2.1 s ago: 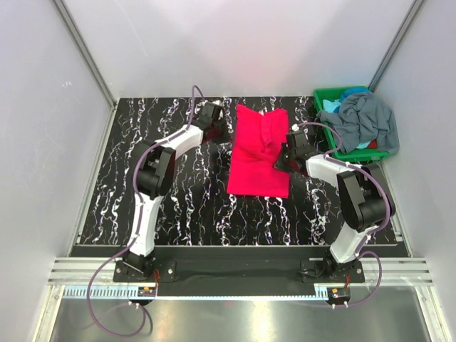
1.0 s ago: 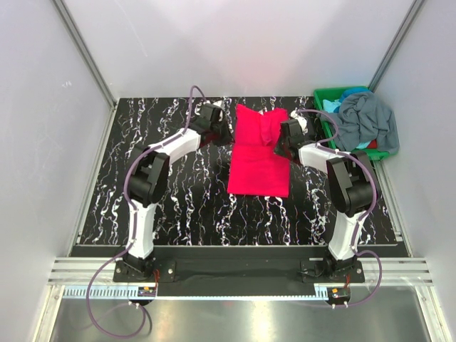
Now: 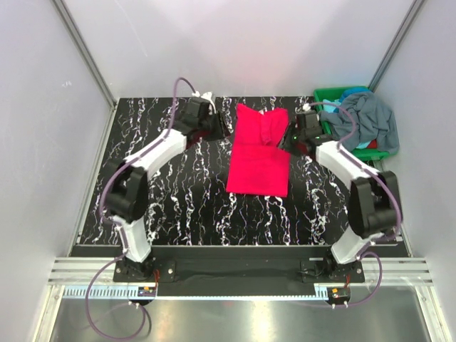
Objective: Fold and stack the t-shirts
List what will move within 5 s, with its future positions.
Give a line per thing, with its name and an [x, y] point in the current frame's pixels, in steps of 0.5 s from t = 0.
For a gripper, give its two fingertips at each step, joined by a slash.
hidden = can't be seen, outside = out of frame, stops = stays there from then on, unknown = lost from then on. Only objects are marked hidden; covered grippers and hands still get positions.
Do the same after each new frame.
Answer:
red t-shirt: [259, 152] [259, 152] [259, 152] [259, 152] [259, 152] [260, 152] [260, 155] [261, 164] [259, 171] [257, 159] [257, 149]
left gripper: [230, 134]/[223, 138] [227, 185]/[216, 189] [231, 192]/[222, 198] [232, 189]/[225, 195] [231, 189]/[226, 193] [232, 189]/[230, 192] [232, 191]/[229, 194] [230, 200]/[228, 202] [229, 191]/[226, 193] [228, 144]/[226, 146] [231, 118]/[228, 122]
right gripper: [278, 146]/[285, 150] [281, 183]/[290, 188] [284, 195]/[292, 203] [284, 194]/[290, 201] [283, 190]/[288, 197] [283, 192]/[287, 197] [287, 194]/[289, 196] [292, 198]/[294, 201] [293, 193]/[295, 195] [290, 151]/[293, 153] [292, 128]/[295, 132]

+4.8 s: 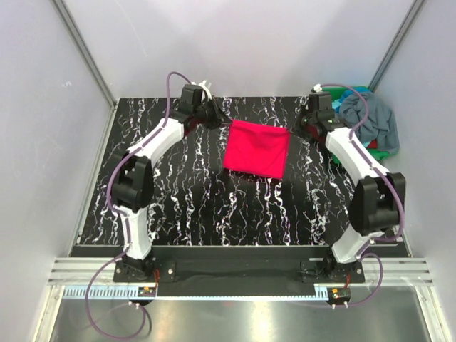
red t-shirt: [256, 149] [258, 148] [259, 148] [259, 148] [259, 148] [259, 148] [259, 148] [259, 148] [255, 145] [206, 131] [161, 116]
left gripper: [232, 121]/[230, 124] [228, 113]/[223, 119] [229, 109]/[221, 117] [251, 120]/[238, 125] [250, 123]/[237, 129] [232, 102]/[220, 109] [235, 128]/[223, 131] [237, 144]/[227, 145] [232, 141]/[228, 142] [182, 130]/[178, 131] [138, 114]/[135, 117]
right gripper: [290, 130]/[293, 133] [295, 124]/[300, 130] [296, 124]/[303, 132] [284, 150]/[294, 155] [285, 161]/[294, 166] [284, 148]/[296, 155] [283, 144]/[297, 151] stops

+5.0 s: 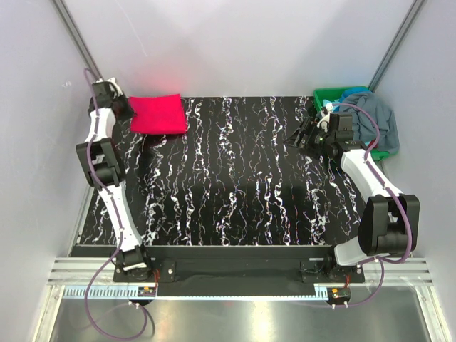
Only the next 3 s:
red t-shirt: [157, 115] [152, 116] [149, 118] [149, 118] [149, 118] [147, 118] [145, 118]
left gripper: [135, 113]/[132, 116] [129, 114]/[123, 118] [137, 110]/[129, 116] [167, 110]/[158, 116] [181, 124]/[174, 128] [176, 128]/[170, 132] [175, 130]/[168, 133]

